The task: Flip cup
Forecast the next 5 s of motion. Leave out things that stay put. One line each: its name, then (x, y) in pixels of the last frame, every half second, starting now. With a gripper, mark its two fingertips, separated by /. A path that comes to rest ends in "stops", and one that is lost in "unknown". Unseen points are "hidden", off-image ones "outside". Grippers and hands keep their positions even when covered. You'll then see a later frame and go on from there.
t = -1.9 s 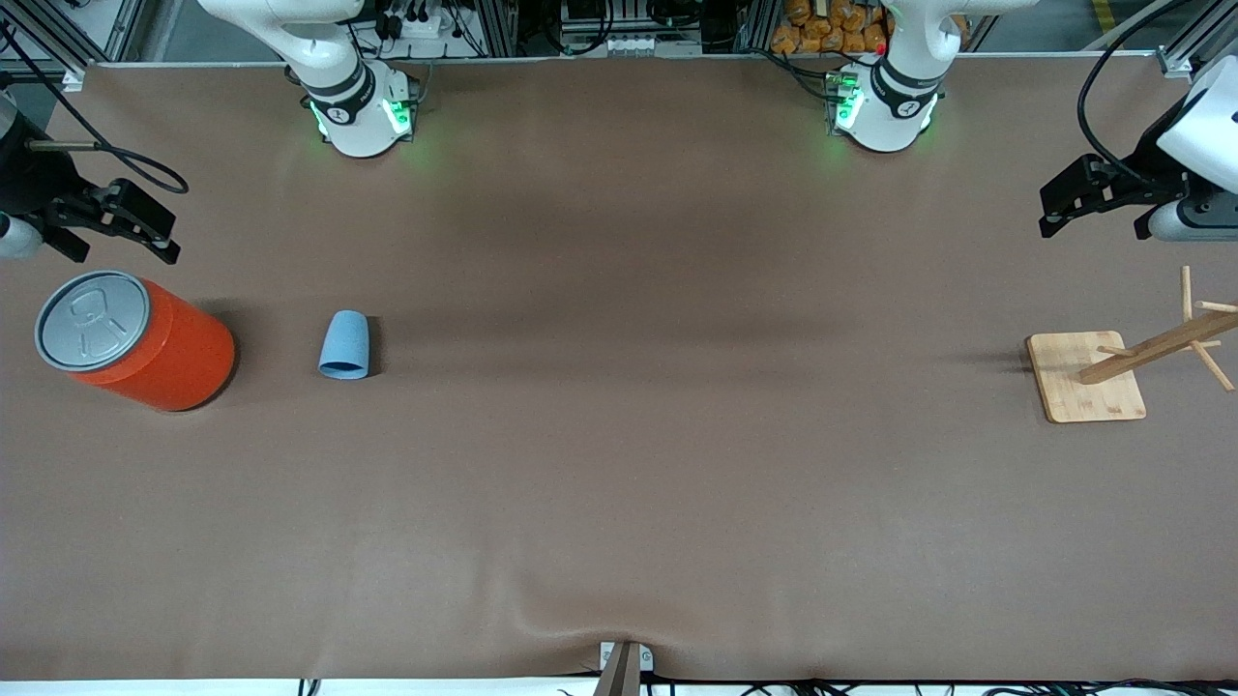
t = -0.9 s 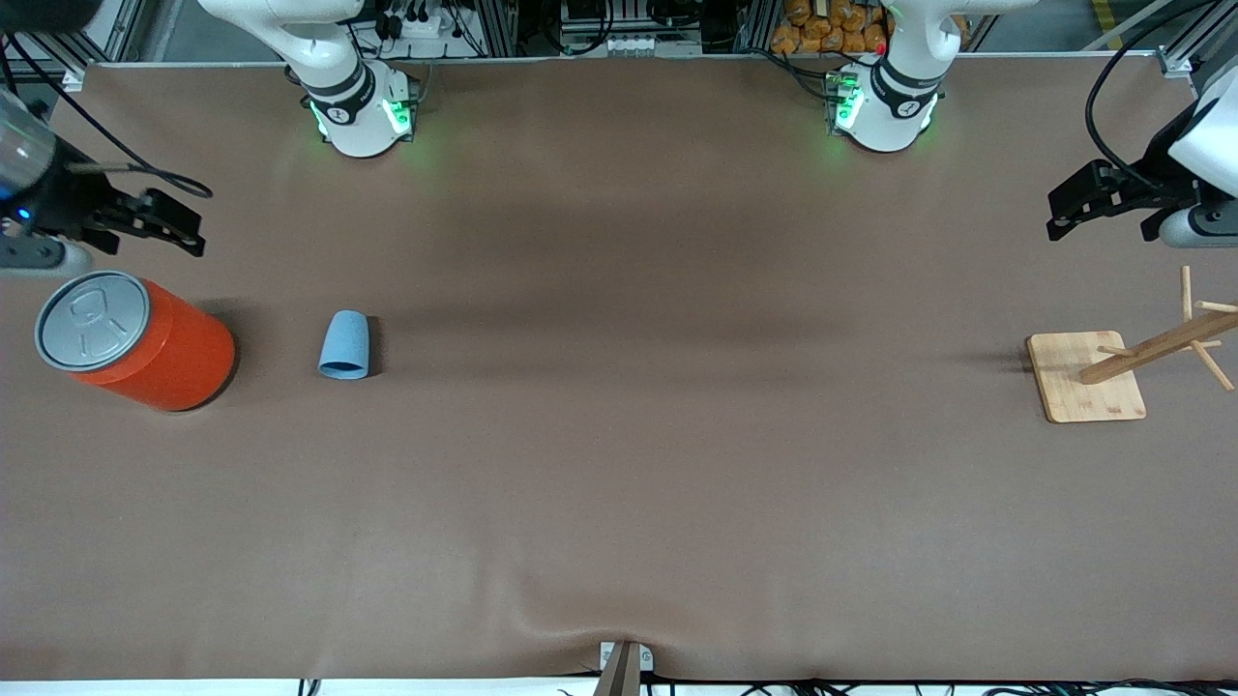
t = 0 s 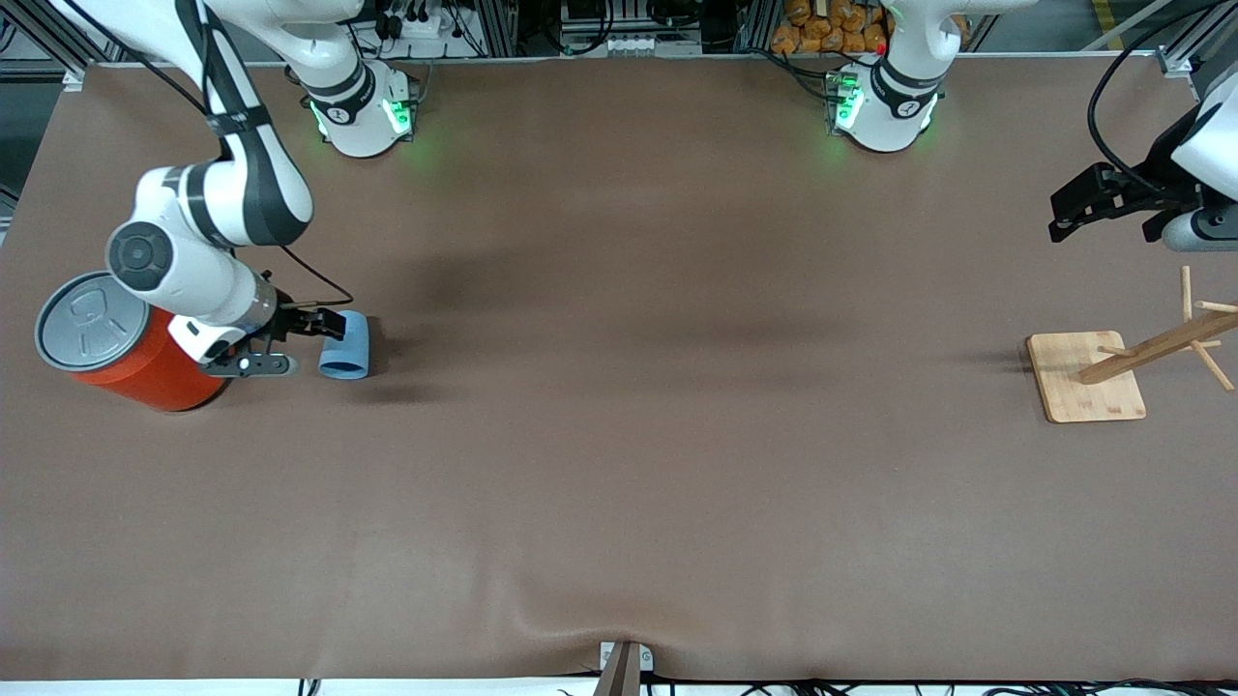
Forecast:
blue cup: (344, 346) (346, 347) (347, 349) (370, 351) (471, 355) (581, 363) (659, 356) (670, 343) stops
robot's left gripper: (1055, 236)/(1141, 235) (1066, 237)/(1152, 235) (1067, 237)/(1152, 234) (1067, 237)/(1152, 234) (1067, 236)/(1153, 234) (1069, 237)/(1155, 235) (1057, 258)/(1139, 255) (1030, 277)/(1107, 276) (926, 312)/(980, 312) (863, 342)/(906, 339) (803, 353)/(833, 354)
robot's right gripper: (283, 335)/(336, 334) (302, 341)/(352, 339) (317, 349)/(365, 346) (333, 356)/(373, 352) (395, 372)/(439, 359) (565, 376)/(602, 343) (660, 378)/(675, 338) (680, 356)/(687, 319) (673, 360)/(679, 324) stops

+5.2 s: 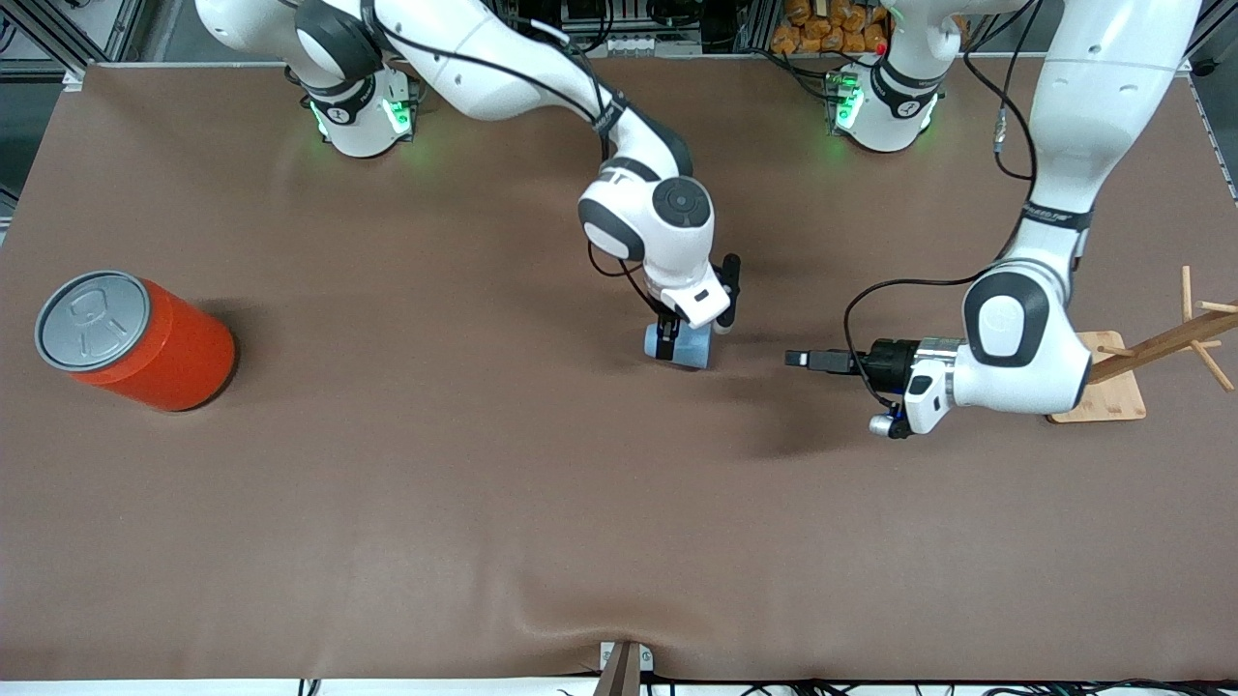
blue cup: (677, 342) (677, 341) (677, 340) (677, 340) (677, 340) (691, 352) (719, 374) (809, 402) (916, 423) (948, 432) (938, 439)
robot's left gripper: (788, 357)/(813, 358) (744, 361)/(759, 360) (713, 358)/(725, 359) (701, 349)/(714, 349) (689, 341)/(701, 341) (679, 340)/(680, 340) (697, 363)/(698, 363) (801, 409)/(803, 409) (924, 423)/(927, 422) (932, 441)/(935, 441) (919, 448)/(922, 448)
robot's right gripper: (665, 354)/(671, 309) (623, 356)/(641, 305) (435, 451)/(481, 402) (321, 465)/(372, 425) (239, 376)/(309, 372) (102, 253)/(180, 259) (108, 245)/(188, 249) (105, 257)/(186, 258) stops

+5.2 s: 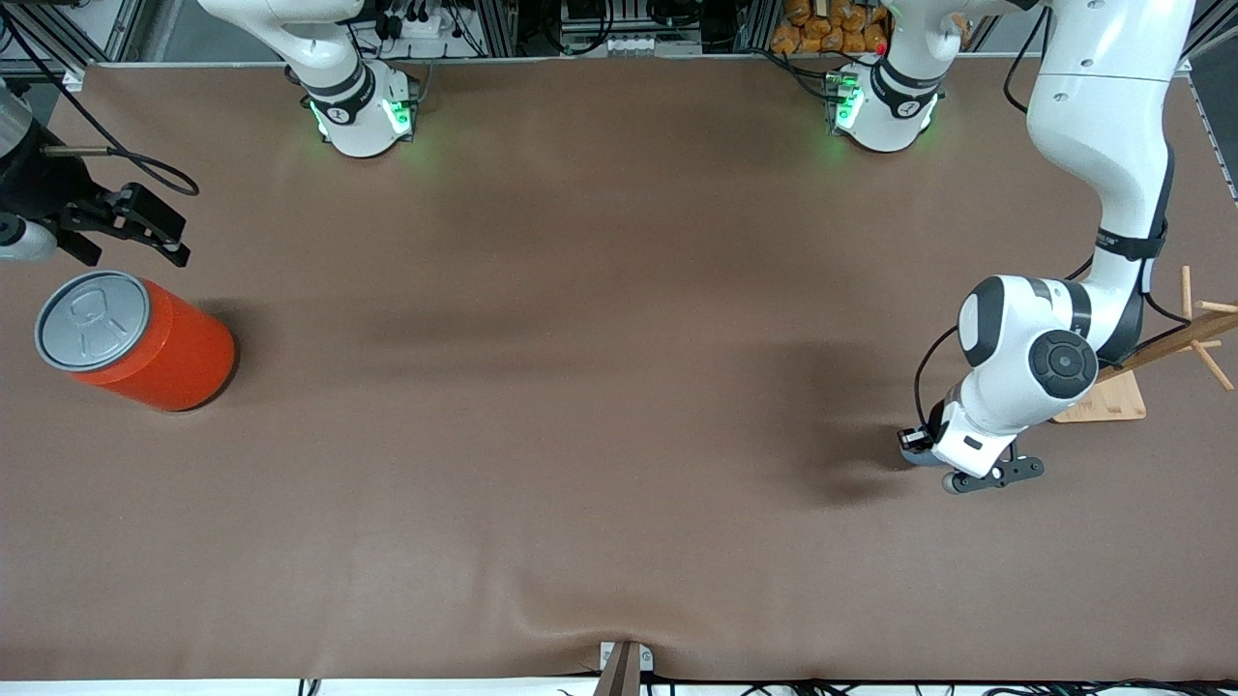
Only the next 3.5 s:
robot's left gripper: (913, 448)/(919, 447) (912, 460)/(955, 449) (959, 428)/(1020, 413) (995, 339)/(1066, 324) (981, 279)/(1056, 273) (994, 243)/(1071, 241) (1013, 236)/(1093, 234) (1028, 236)/(1110, 232)

